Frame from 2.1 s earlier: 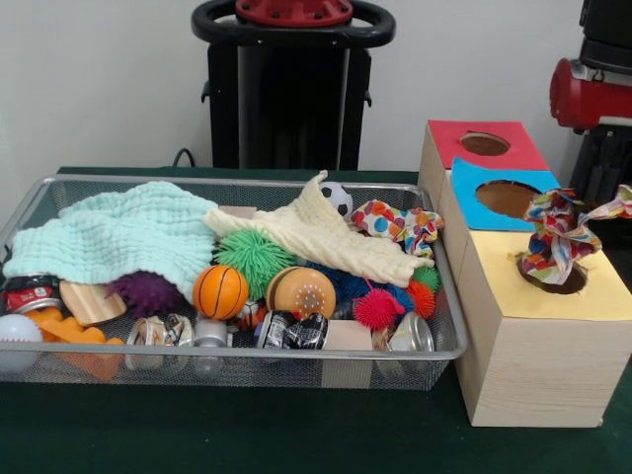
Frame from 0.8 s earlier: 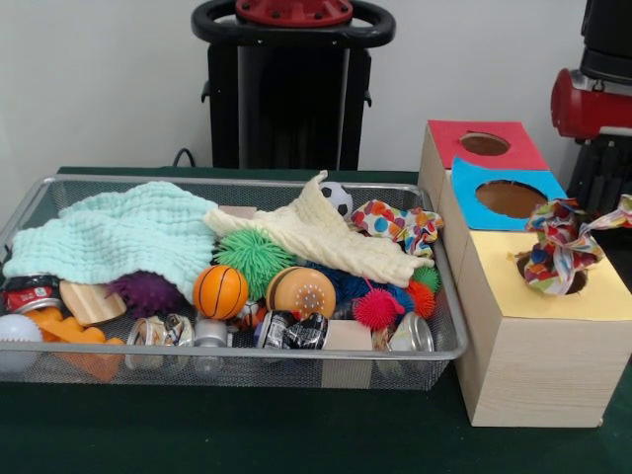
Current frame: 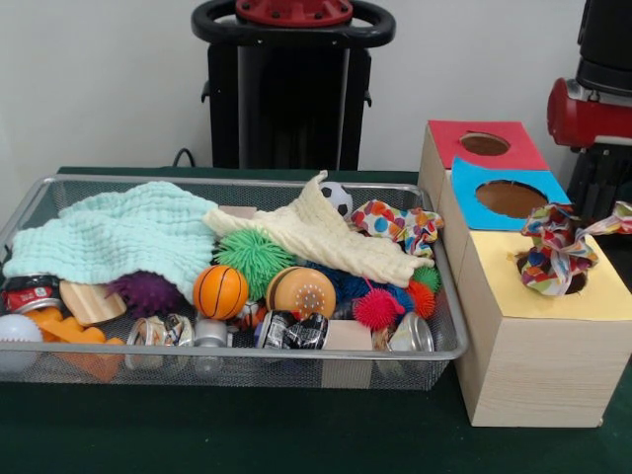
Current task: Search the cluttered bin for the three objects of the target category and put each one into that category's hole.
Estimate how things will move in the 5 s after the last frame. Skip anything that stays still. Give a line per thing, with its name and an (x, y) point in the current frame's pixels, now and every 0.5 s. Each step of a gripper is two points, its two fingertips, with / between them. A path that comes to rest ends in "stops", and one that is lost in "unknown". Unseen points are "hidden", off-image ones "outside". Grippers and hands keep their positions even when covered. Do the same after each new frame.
gripper: (583, 217)/(583, 217) (584, 216)/(584, 216) (596, 213)/(596, 213) (590, 211)/(590, 211) (568, 220)/(568, 220) (545, 230)/(545, 230) (545, 235)/(545, 235) (543, 237)/(543, 237) (566, 242)/(519, 235) (567, 243)/(520, 237) (544, 240)/(544, 240)

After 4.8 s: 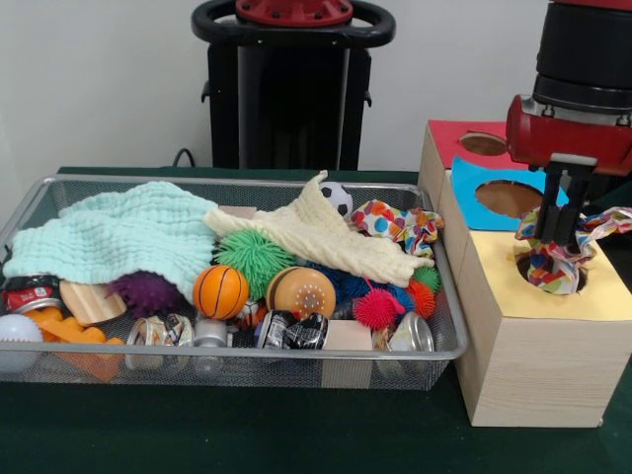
gripper: (544, 240)/(544, 240) (544, 240)/(544, 240) (543, 245)/(543, 245) (530, 273)/(530, 273) (530, 283)/(530, 283) (551, 281)/(551, 281) (552, 282)/(552, 282) (538, 277)/(538, 277) (535, 246)/(535, 246) (546, 222)/(546, 222) (545, 202)/(545, 202)

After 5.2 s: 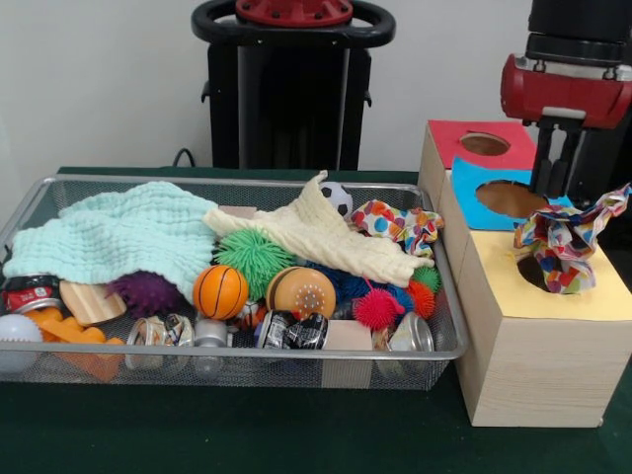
crumpled polka-dot paper: (566, 243) (566, 243) (566, 243) (566, 243) (566, 243) (568, 247) (571, 258) (570, 260) stops
gripper: (538, 194)/(538, 194) (526, 185)/(526, 185) (532, 184)/(532, 184) (541, 186)/(541, 186) (531, 198)/(531, 198) (534, 202)/(534, 202) (543, 218)/(543, 218) (542, 227)/(542, 227) (535, 226)/(535, 226) stops

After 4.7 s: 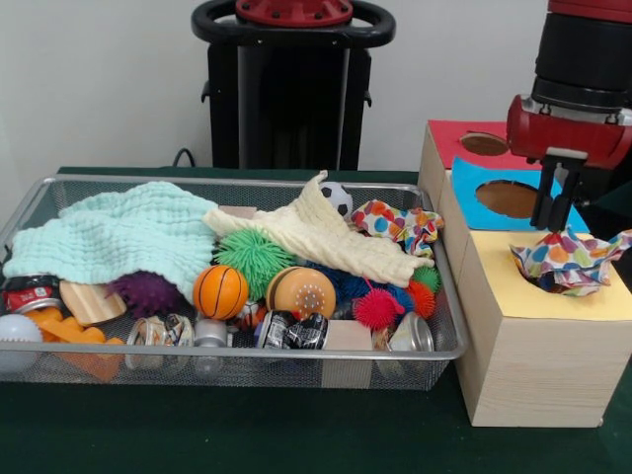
gripper: (538, 226)/(538, 226) (536, 235)/(536, 235) (535, 247)/(535, 247) (528, 258)/(528, 258) (525, 261)/(525, 261) (528, 269)/(528, 269) (531, 253)/(531, 253) (579, 154)/(579, 154) (608, 92)/(608, 92) (587, 93)/(587, 93) (554, 98)/(554, 98)

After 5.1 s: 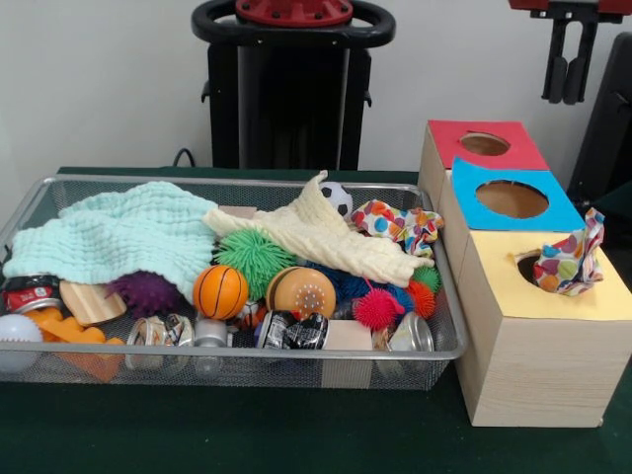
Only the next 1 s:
gripper: (552, 99)/(552, 99) (554, 103)/(554, 103) (549, 125)/(549, 125)

